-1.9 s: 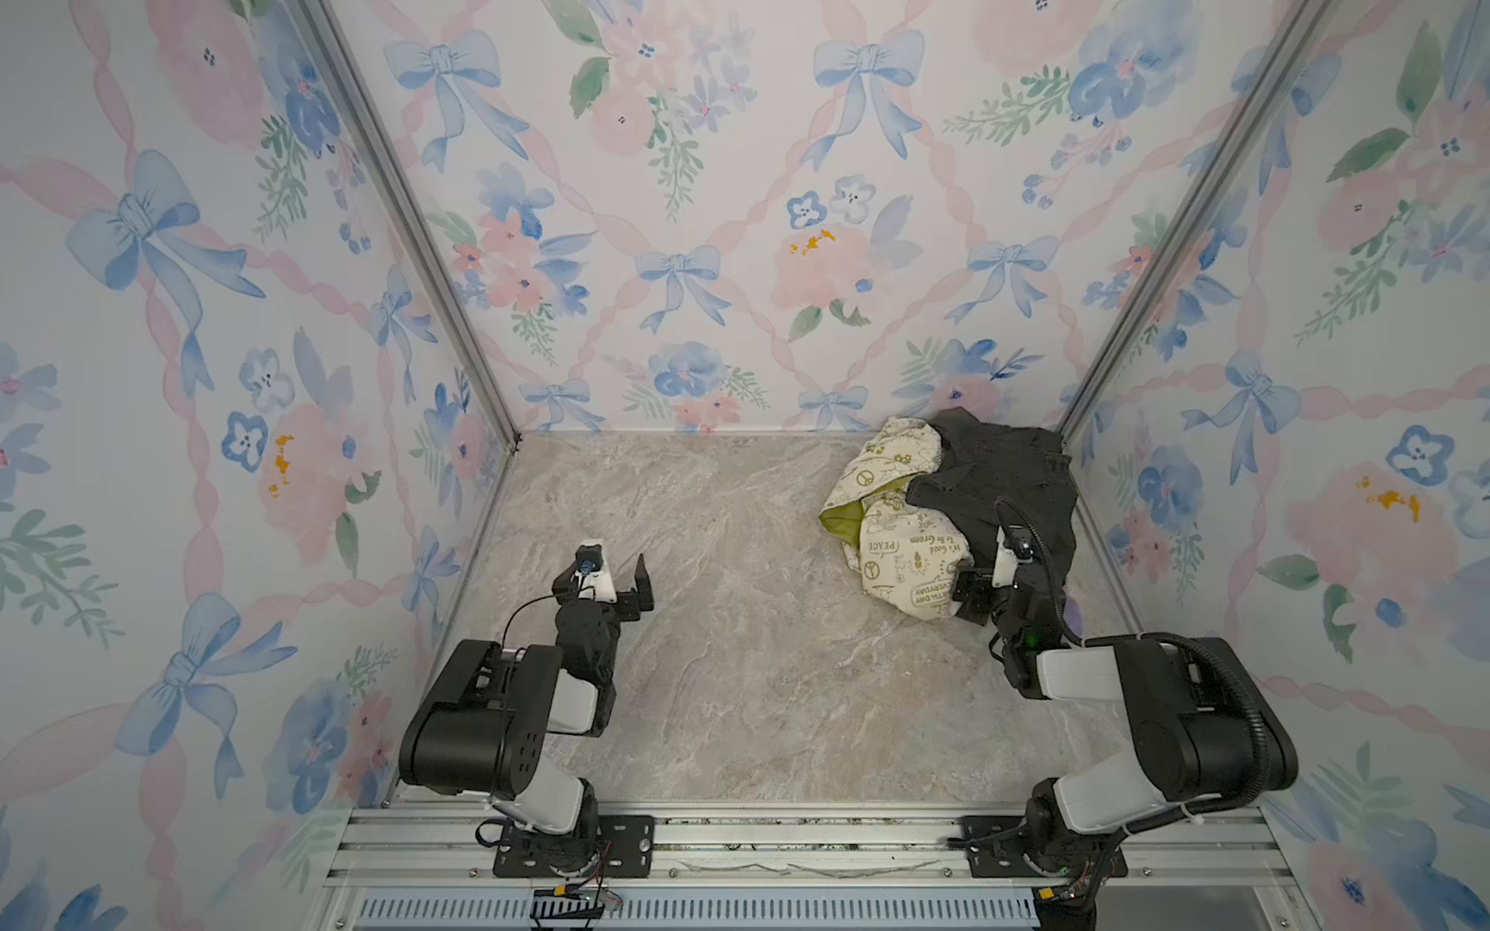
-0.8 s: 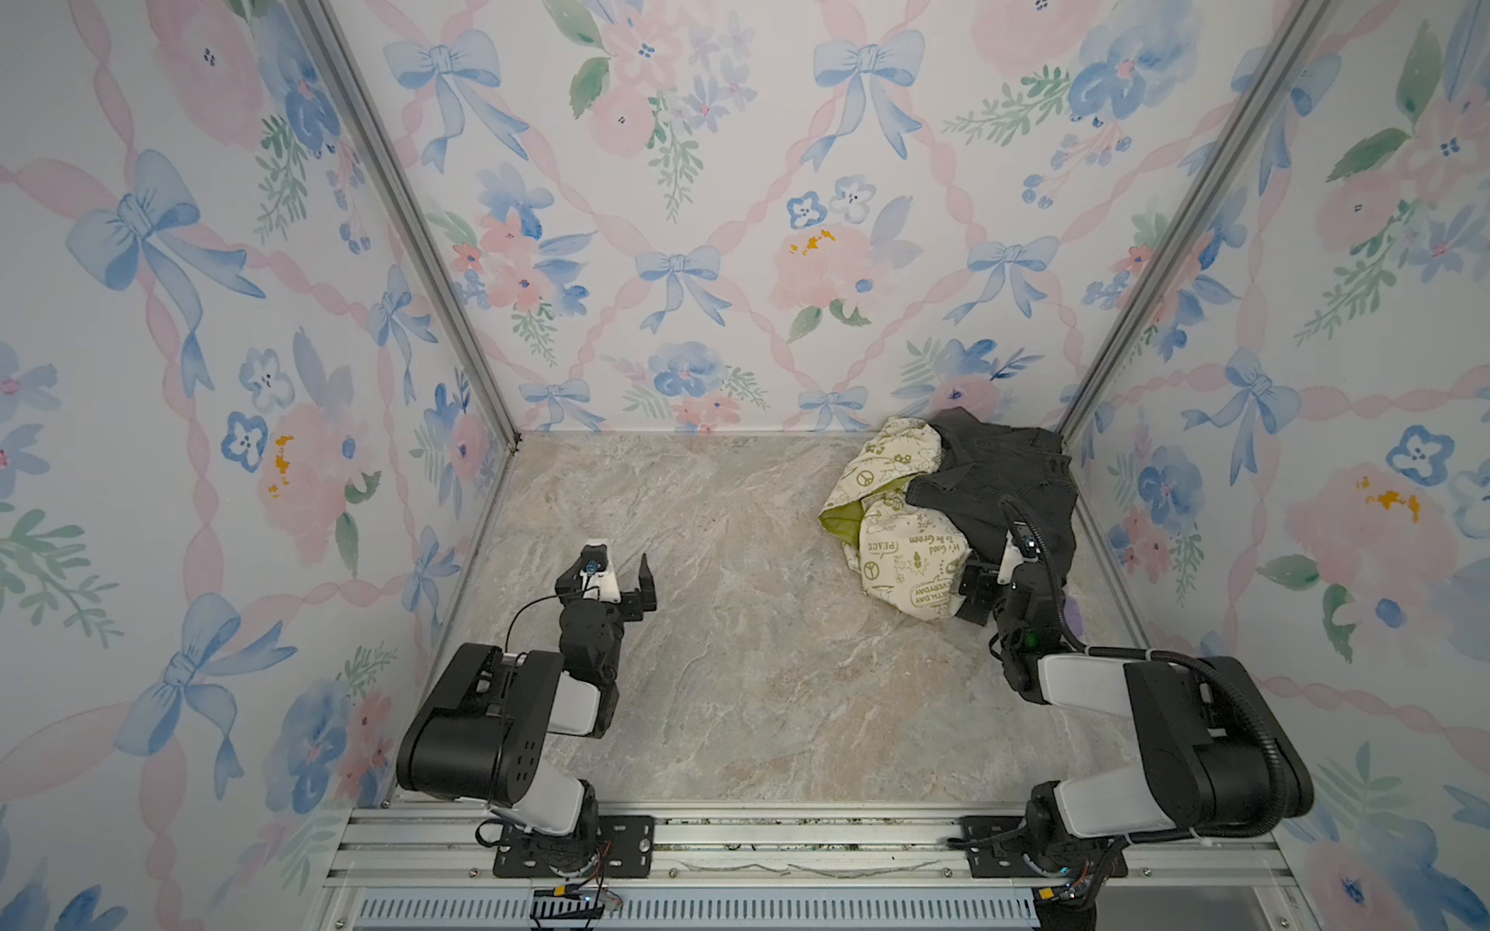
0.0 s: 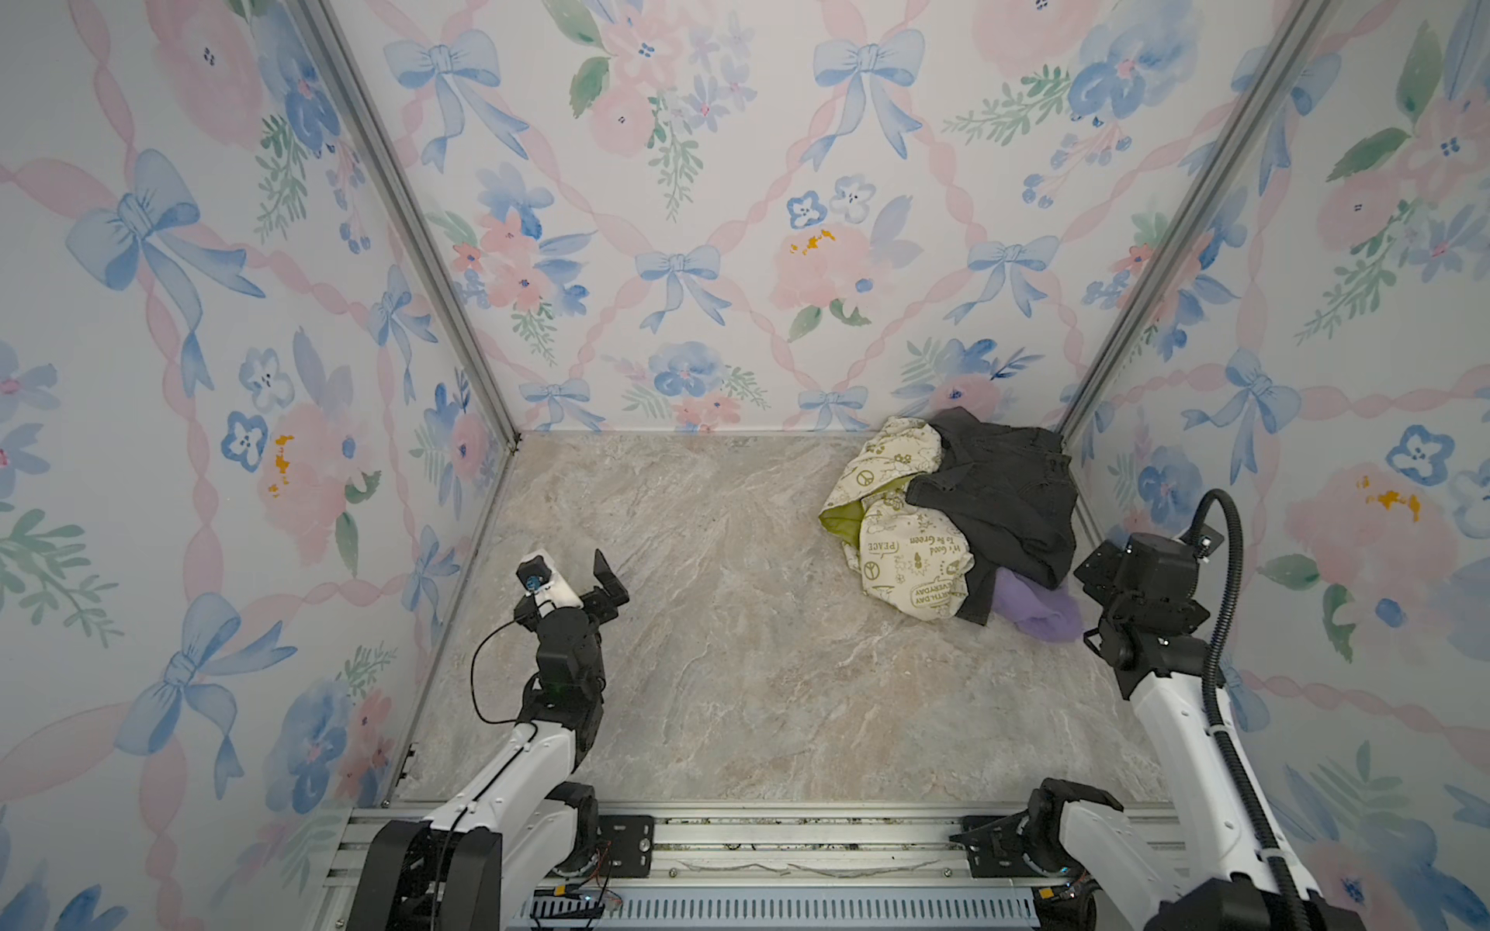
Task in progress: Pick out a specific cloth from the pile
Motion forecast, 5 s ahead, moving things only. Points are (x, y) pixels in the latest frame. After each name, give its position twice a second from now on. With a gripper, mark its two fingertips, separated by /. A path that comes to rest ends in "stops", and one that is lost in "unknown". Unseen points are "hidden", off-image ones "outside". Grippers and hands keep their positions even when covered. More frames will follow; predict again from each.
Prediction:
purple cloth: (1031, 587) (1031, 587) (1031, 587) (1031, 587) (1031, 589) (1031, 590) (1030, 588) (1029, 587) (1026, 572) (1026, 549) (1030, 529)
robot's left gripper: (542, 582)/(597, 557) (571, 576)/(625, 559) (583, 574)/(636, 559) (588, 572)/(640, 557) (585, 559)/(637, 544) (593, 552)/(644, 538) stops
robot's right gripper: (1110, 555)/(1171, 598) (1056, 582)/(1104, 625) (1051, 608)/(1064, 634) (1052, 616)/(1052, 616) (1055, 545)/(1055, 545) (1060, 481)/(1066, 492) (1046, 575)/(1064, 619) (1033, 609)/(1041, 633) (1038, 589)/(1038, 589) (1038, 536)/(1038, 536) (1056, 492)/(1056, 492)

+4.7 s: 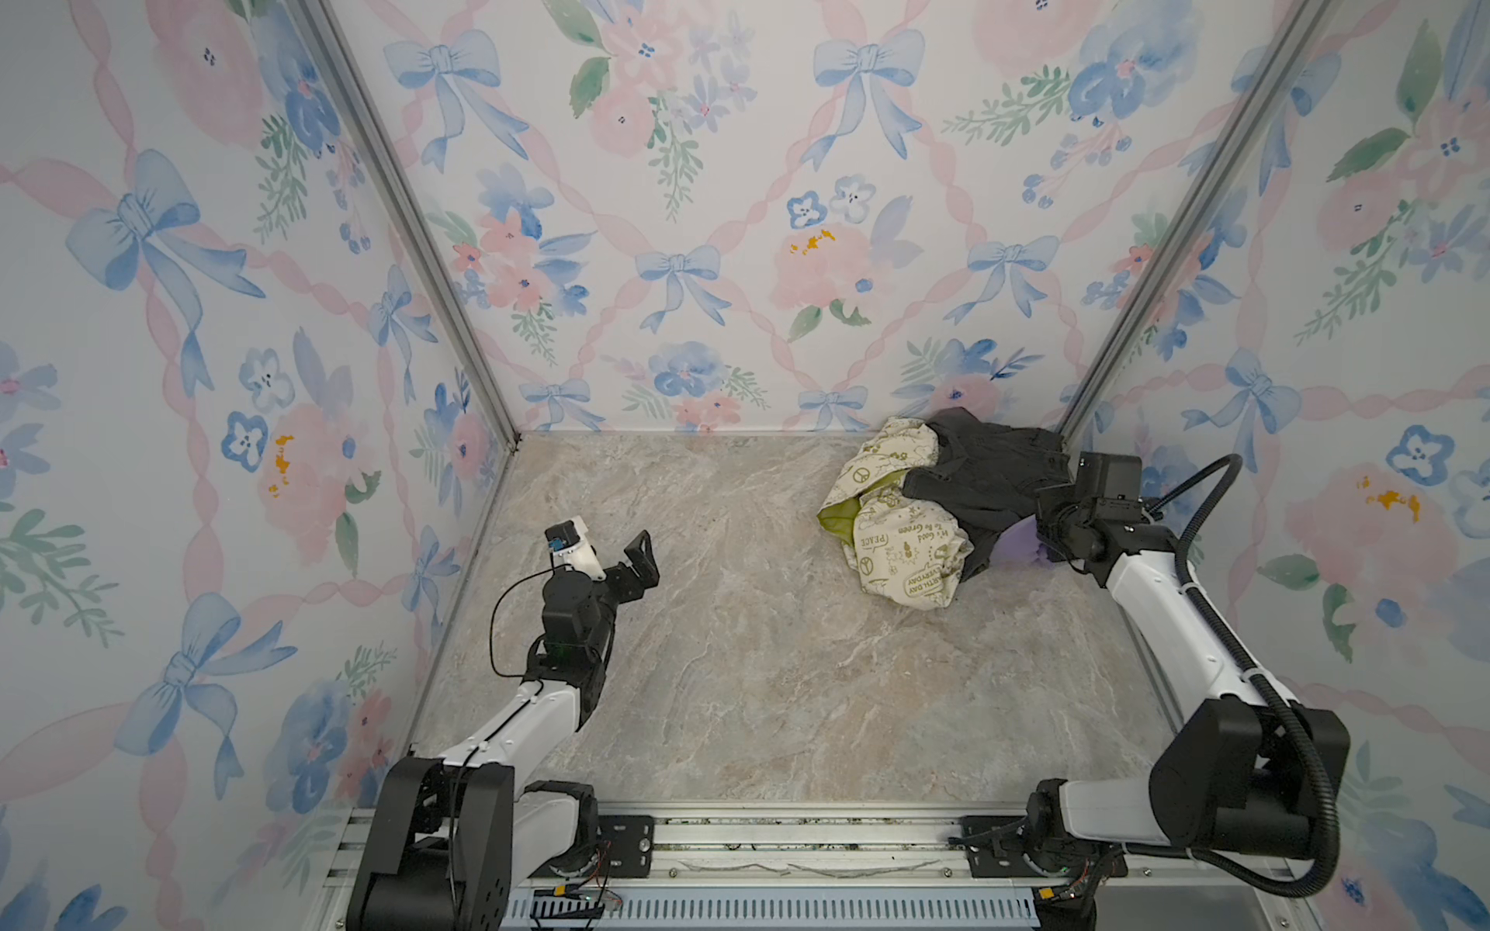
purple cloth: (1027, 538) (1033, 523) (1027, 517) (1005, 524) (982, 530) (962, 546) (944, 569) (929, 587) stops
robot's left gripper: (595, 553)/(645, 538) (599, 547)/(648, 535) (602, 546)/(651, 536) (603, 543)/(652, 533) (603, 542)/(652, 532) (605, 542)/(653, 532) (623, 532)/(672, 527) (707, 504)/(752, 522) (839, 506)/(871, 540) (870, 533)/(895, 558) (889, 554)/(892, 556)
robot's right gripper: (1045, 511)/(1045, 511) (1061, 473)/(1061, 473) (1073, 423)/(1073, 423) (1095, 354)/(1095, 354) (965, 319)/(965, 319) (750, 460)/(782, 450) (764, 451)/(810, 432) (882, 434)/(940, 435) (939, 442)/(1000, 451) (964, 447)/(1026, 460) (974, 446)/(1035, 461)

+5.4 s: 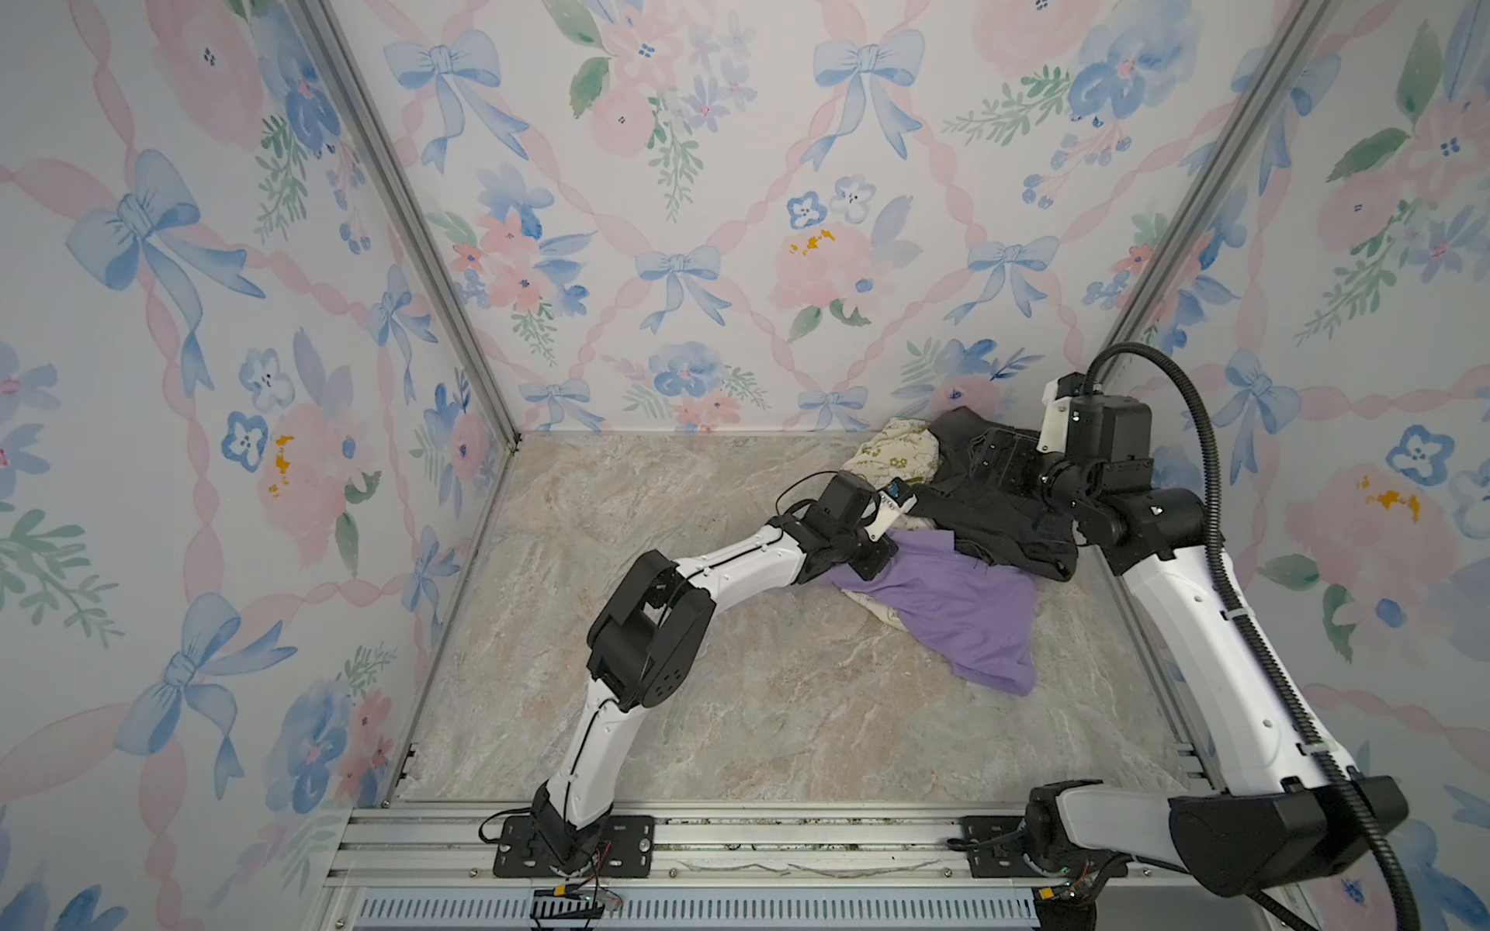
purple cloth: (936, 589) (933, 555) (915, 520) (835, 479) (754, 439) (675, 425) (627, 478) (626, 533) stops
robot's left gripper: (892, 547)/(892, 547) (915, 487)/(915, 487) (905, 435)/(905, 435) (832, 393)/(832, 393) (699, 364)/(699, 364) (611, 365)/(611, 365) (591, 424)/(591, 424) (614, 538)/(615, 538) (597, 494)/(626, 474) (622, 494)/(655, 472) (632, 529)/(667, 504)
robot's right gripper: (974, 445)/(1034, 461) (978, 460)/(1038, 478) (982, 464)/(1042, 483) (978, 462)/(1035, 483) (963, 457)/(1017, 478) (950, 450)/(1002, 471) (944, 447)/(995, 468) (938, 448)/(988, 469) (931, 450)/(981, 470) (916, 453)/(967, 469) (931, 454)/(986, 469)

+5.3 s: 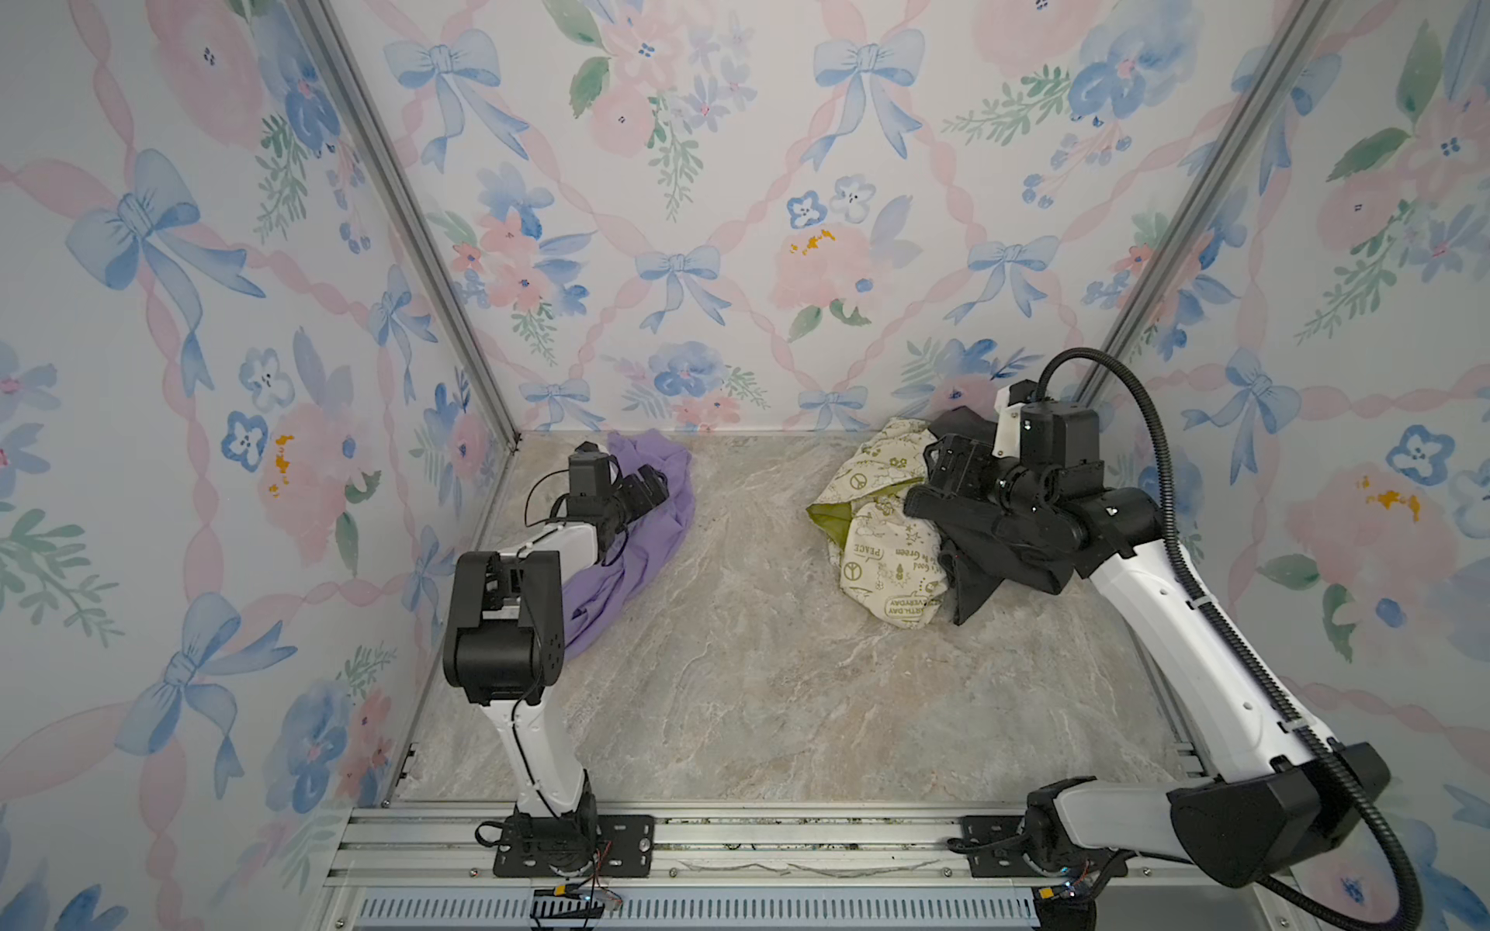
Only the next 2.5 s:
robot's left gripper: (627, 507)/(664, 482) (587, 458)/(636, 442) (556, 541)/(610, 524) (539, 585)/(594, 564) (543, 578)/(598, 558) (562, 570)/(618, 559)
robot's right gripper: (926, 452)/(981, 467) (913, 451)/(972, 457) (949, 504)/(1014, 502) (986, 543)/(1046, 549) (969, 552)/(1025, 557) (967, 567)/(1023, 571)

